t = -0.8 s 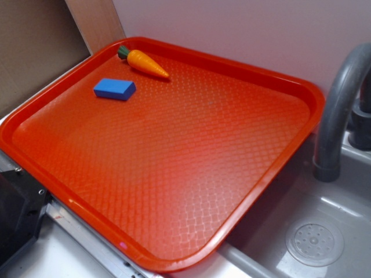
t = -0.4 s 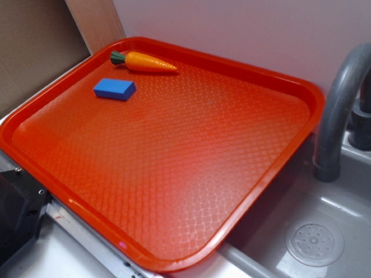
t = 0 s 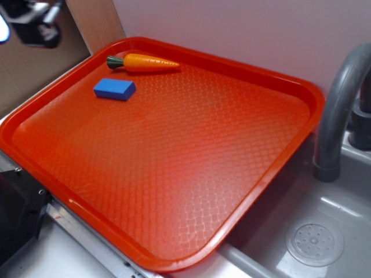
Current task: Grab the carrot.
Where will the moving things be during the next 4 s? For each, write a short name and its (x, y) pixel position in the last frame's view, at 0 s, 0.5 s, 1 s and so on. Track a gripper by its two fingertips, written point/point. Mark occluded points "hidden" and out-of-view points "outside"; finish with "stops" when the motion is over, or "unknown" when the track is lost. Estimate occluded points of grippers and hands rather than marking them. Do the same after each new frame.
orange toy carrot: (142, 63) (142, 63) (142, 63) (142, 63) (142, 63) (142, 63) (141, 64) (140, 64) (134, 33)
blue rectangular block: (115, 89) (115, 89) (115, 89) (115, 89) (115, 89) (113, 90) (104, 95) (99, 97) (99, 97)
robot's right gripper: (11, 35)/(52, 38) (69, 56)/(113, 42) (87, 43)/(117, 21) (97, 48)/(119, 26) (123, 64)/(144, 42) (128, 72)/(149, 51) (133, 71)/(151, 55) (135, 74)/(152, 59) (129, 46)/(154, 31)

